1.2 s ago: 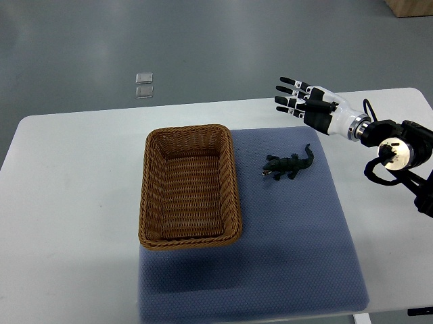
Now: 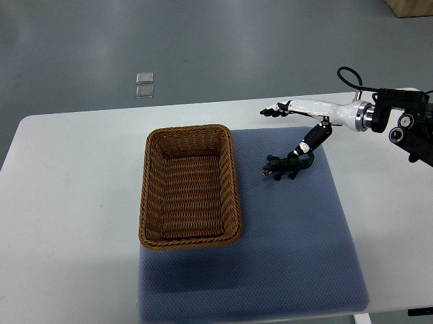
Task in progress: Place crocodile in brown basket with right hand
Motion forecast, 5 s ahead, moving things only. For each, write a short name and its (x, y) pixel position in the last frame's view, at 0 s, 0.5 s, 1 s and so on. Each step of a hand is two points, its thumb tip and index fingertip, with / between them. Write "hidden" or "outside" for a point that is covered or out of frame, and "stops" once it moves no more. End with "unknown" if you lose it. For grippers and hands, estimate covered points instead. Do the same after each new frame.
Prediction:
toy crocodile: (289, 165) (289, 165) (289, 165) (289, 165) (289, 165) (289, 164) (288, 161) (285, 144) (274, 124) (242, 136) (206, 156)
five-fingered robot hand: (293, 155)/(261, 113) (305, 170)/(262, 139) (307, 174)/(265, 149) (305, 176)/(264, 152) (302, 171)/(266, 155) (303, 171)/(271, 158) (302, 169)/(272, 156) (292, 151)/(272, 140) (278, 132)/(263, 121) (247, 143)/(230, 134) (214, 164)/(192, 155)

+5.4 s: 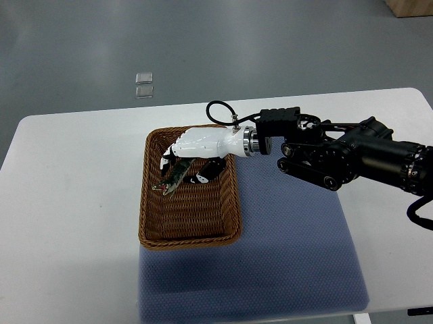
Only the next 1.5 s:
toy crocodile: (178, 173) (168, 192) stops
five-fingered robot hand: (187, 180)/(162, 172) (206, 167)/(164, 130) (233, 113)/(216, 61) (277, 103)/(274, 73)

